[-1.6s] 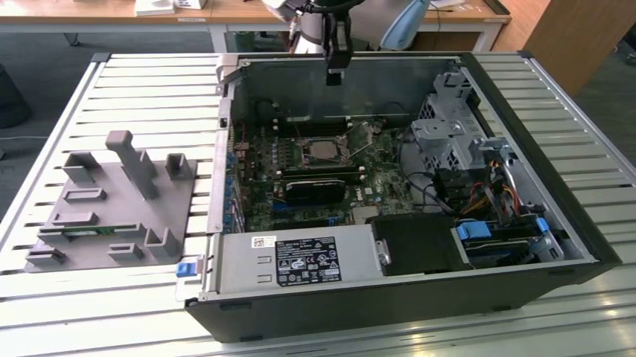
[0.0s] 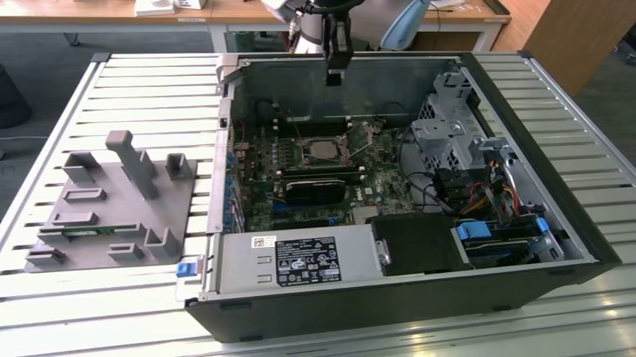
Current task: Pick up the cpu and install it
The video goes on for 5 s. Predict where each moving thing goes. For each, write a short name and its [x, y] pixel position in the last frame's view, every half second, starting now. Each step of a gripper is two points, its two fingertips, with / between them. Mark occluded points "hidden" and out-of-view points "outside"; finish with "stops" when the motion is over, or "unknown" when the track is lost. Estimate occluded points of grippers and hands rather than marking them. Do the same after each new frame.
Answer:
gripper: [332, 92]/[332, 92] [333, 90]/[333, 90] [333, 89]/[333, 89] [333, 88]/[333, 87] [333, 86]/[333, 86] [333, 85]/[333, 84] [333, 83]/[333, 83] [333, 82]/[333, 81] stops

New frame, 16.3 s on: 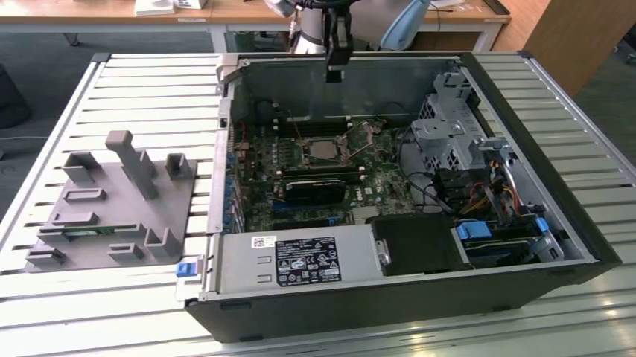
gripper: [332, 89]/[332, 89] [332, 90]/[332, 90] [332, 92]/[332, 92] [332, 95]/[332, 95] [332, 97]/[331, 97] [331, 99]/[331, 99] [331, 101]/[331, 101] [331, 103]/[331, 103] [330, 106]/[330, 105] stops

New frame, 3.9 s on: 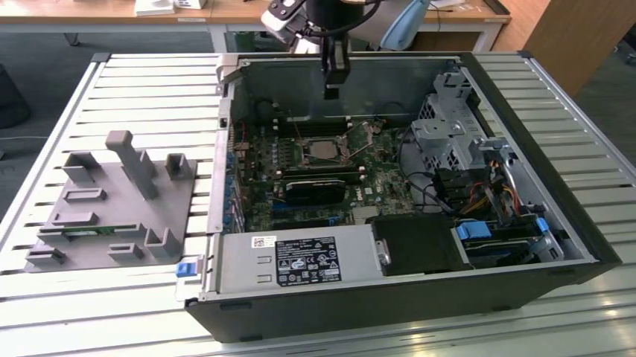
gripper: [330, 105]/[330, 105] [330, 107]/[330, 107] [332, 109]/[332, 109] [343, 111]/[343, 111] [344, 114]/[344, 113] [348, 117]/[348, 116] [350, 118]/[350, 117] [350, 119]/[350, 118] [353, 121]/[353, 121] [354, 122]/[354, 122] [358, 124]/[357, 124]

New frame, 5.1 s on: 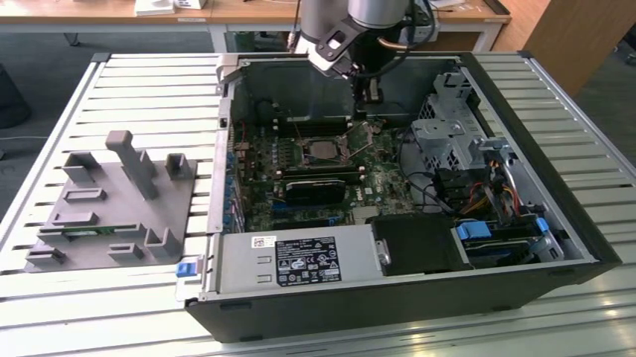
gripper: [358, 125]/[358, 125] [361, 127]/[361, 126] [363, 127]/[363, 127] [366, 128]/[366, 127] [368, 129]/[368, 129] [370, 130]/[370, 130] [373, 131]/[373, 131] [378, 132]/[378, 132] [379, 134]/[379, 133] [378, 136]/[378, 136] [372, 137]/[372, 136]

